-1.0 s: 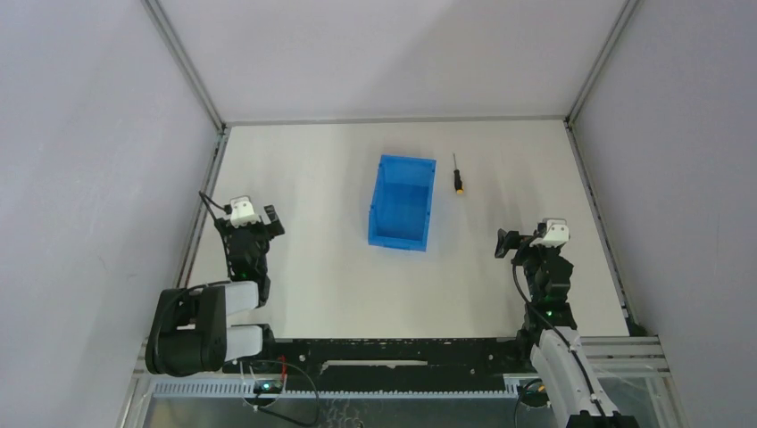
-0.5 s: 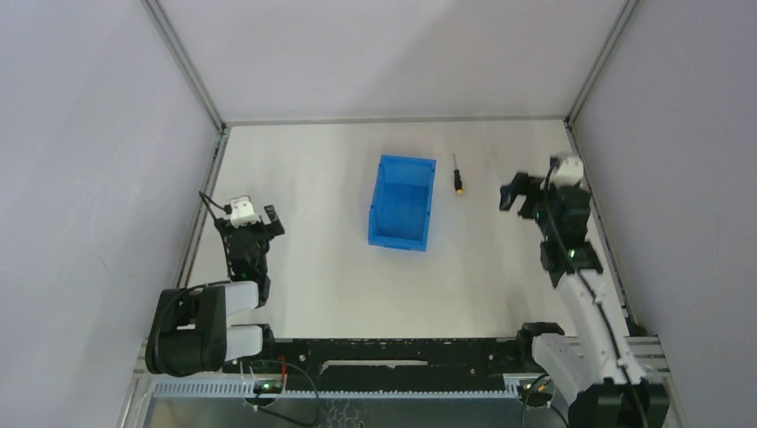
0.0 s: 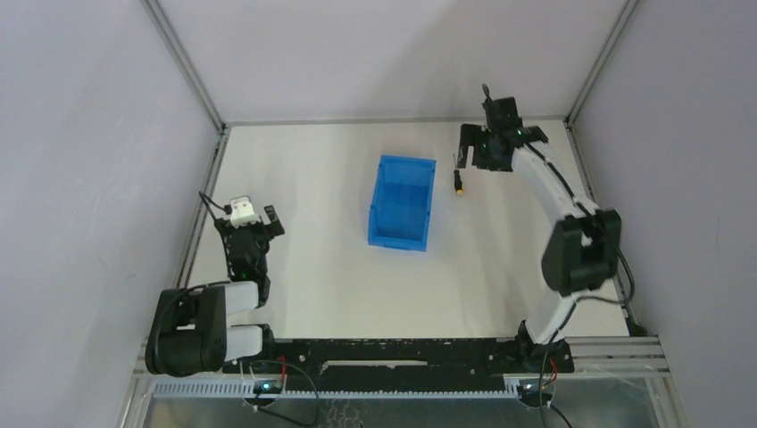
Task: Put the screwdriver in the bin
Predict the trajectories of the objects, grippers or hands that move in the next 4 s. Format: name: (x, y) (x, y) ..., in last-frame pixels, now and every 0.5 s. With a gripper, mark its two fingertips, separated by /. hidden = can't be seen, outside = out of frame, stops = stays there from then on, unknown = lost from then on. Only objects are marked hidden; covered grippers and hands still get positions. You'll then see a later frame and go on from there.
black and yellow screwdriver: (457, 176) (457, 176) (459, 174) (445, 165) (418, 179) (402, 207) (400, 214) (392, 219) (392, 219)
right gripper: (460, 167)/(483, 168) (450, 176)/(467, 177) (456, 183)/(464, 183) (444, 178)/(451, 177) (417, 192)/(424, 190) (400, 214)/(409, 212) (397, 209)/(409, 206) (427, 189)/(448, 190) (503, 182)/(523, 190)

